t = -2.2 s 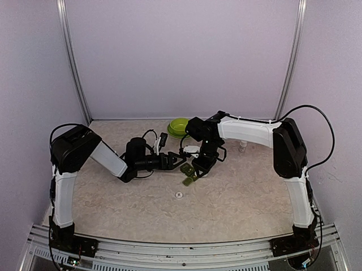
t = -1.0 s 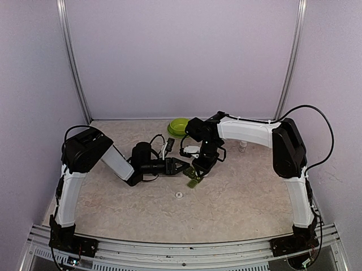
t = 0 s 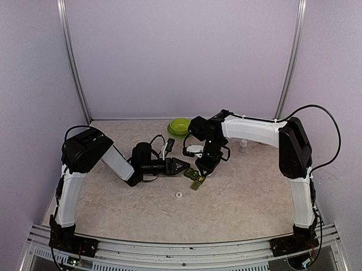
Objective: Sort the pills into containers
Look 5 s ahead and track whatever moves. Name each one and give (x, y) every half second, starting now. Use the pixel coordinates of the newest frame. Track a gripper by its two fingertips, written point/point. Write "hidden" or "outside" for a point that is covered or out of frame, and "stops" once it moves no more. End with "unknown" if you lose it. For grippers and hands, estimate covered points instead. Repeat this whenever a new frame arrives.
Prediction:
robot's right gripper: (204, 176)/(207, 172) (205, 179)/(208, 175) (204, 180)/(207, 176) (206, 181)/(208, 177) (205, 180)/(208, 176) (205, 180)/(208, 176) (205, 177)/(208, 172) (206, 181)/(209, 177) (206, 180)/(209, 176) (208, 182)/(211, 178) (208, 178)/(212, 174)

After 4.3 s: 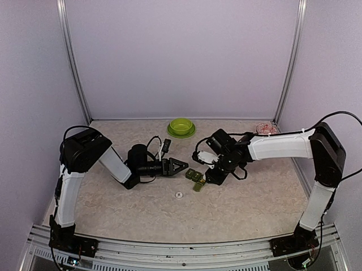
white pill bottle: (209, 177) (212, 174) (216, 170) (226, 161) (232, 157) (234, 157) stops
robot's left gripper: (182, 166)/(187, 166) (181, 165)/(187, 164) (182, 160)/(188, 160) (189, 164)/(201, 166) (196, 165)/(209, 167) (198, 169)/(211, 172) (199, 171)/(213, 174) (201, 172)/(214, 176) (205, 175)/(218, 178) stops
robot's right gripper: (208, 181)/(211, 177) (207, 179)/(211, 175) (213, 172)/(216, 168) (223, 160)/(227, 157) (227, 159)/(232, 156) (230, 160)/(235, 156) stops

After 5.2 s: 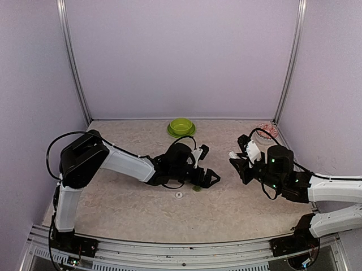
white pill bottle: (235, 158) (235, 158) (234, 159) (233, 161) (227, 162) (224, 166) stops
robot's left gripper: (204, 174)/(219, 179) (202, 173)/(218, 179) (196, 163)/(212, 168) (152, 153)/(172, 153) (101, 174)/(121, 171) (90, 181)/(105, 176) (92, 185)/(103, 181) (95, 184)/(102, 180) (95, 183)/(101, 181) stops
robot's right gripper: (231, 160)/(236, 156) (231, 160)/(236, 156) (230, 160)/(235, 156) (229, 164)/(232, 159) (222, 167)/(224, 160) (220, 171)/(222, 164) stops

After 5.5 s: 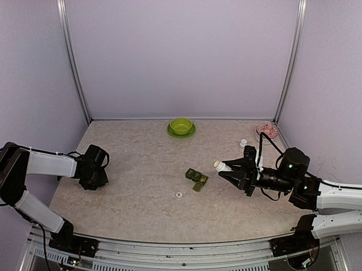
white pill bottle: (223, 168) (223, 168) (223, 167) (223, 167) (223, 167) (221, 169) (220, 171) (218, 171) (214, 161) (213, 156) (213, 155)
robot's left gripper: (97, 183)/(101, 182) (99, 183)/(102, 182) (100, 183)/(103, 182) (102, 183)/(103, 183) (104, 183)/(104, 183) (122, 167)/(123, 167) (168, 156)/(169, 156) (198, 144)/(199, 144) (205, 147)/(206, 146) stops
robot's right gripper: (220, 172)/(222, 165) (220, 172)/(222, 165) (220, 172)/(222, 165) (220, 172)/(222, 165) (220, 172)/(222, 165) (220, 171)/(222, 164) (221, 171)/(223, 164) (213, 176)/(215, 170) (209, 164)/(212, 158) (209, 158)/(213, 152) (207, 158)/(211, 152)

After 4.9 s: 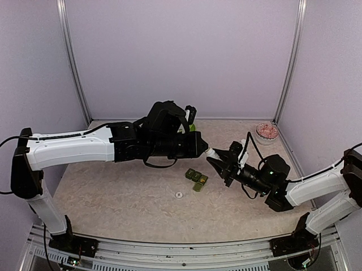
white pill bottle: (213, 155) (214, 155) (224, 148) (231, 150) (236, 158) (236, 159) (237, 160) (237, 160) (235, 161) (231, 164) (227, 162)
robot's left gripper: (206, 147)/(208, 147) (205, 147)/(209, 146) (180, 143)/(195, 141) (164, 175)/(186, 182) (167, 187)/(185, 196) (173, 192)/(184, 198) (175, 193)/(184, 198) (178, 194)/(183, 196) (179, 186)/(185, 189) (195, 159)/(200, 161) (209, 150)/(213, 152)
robot's right gripper: (208, 158)/(211, 152) (208, 157)/(212, 151) (217, 148)/(221, 142) (231, 152)/(235, 146) (232, 162)/(235, 156) (232, 163)/(236, 157) (232, 164)/(236, 158) (233, 164)/(236, 158) (231, 165)/(235, 159) (227, 168)/(230, 161) (218, 166)/(221, 160)

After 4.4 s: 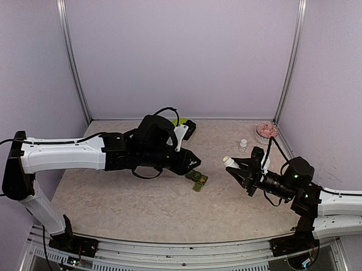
white pill bottle: (231, 164) (227, 162) (223, 161) (220, 162) (221, 162) (222, 163) (222, 163) (221, 164) (220, 167) stops
small white bottle cap: hidden hidden (216, 155) (215, 157) (216, 158) (217, 158) (217, 159) (215, 161) (215, 164) (215, 166) (215, 167)
robot's left gripper: (194, 161)/(199, 163) (208, 150)/(212, 152) (211, 152)/(215, 153) (212, 152)/(216, 153) (213, 153)/(217, 154) (213, 155)/(216, 157) (212, 156)/(216, 157) (212, 157)/(216, 158) (210, 162)/(214, 162) (211, 163)/(215, 163) (212, 163)/(214, 165)
robot's right gripper: (227, 168)/(230, 161) (218, 167)/(221, 160) (217, 163)/(220, 156) (215, 166)/(218, 158) (216, 166)/(219, 158) (217, 166)/(220, 159) (215, 167)/(218, 160) (215, 167)/(218, 160) (212, 170)/(216, 163) (213, 172)/(217, 165) (214, 173)/(217, 166)

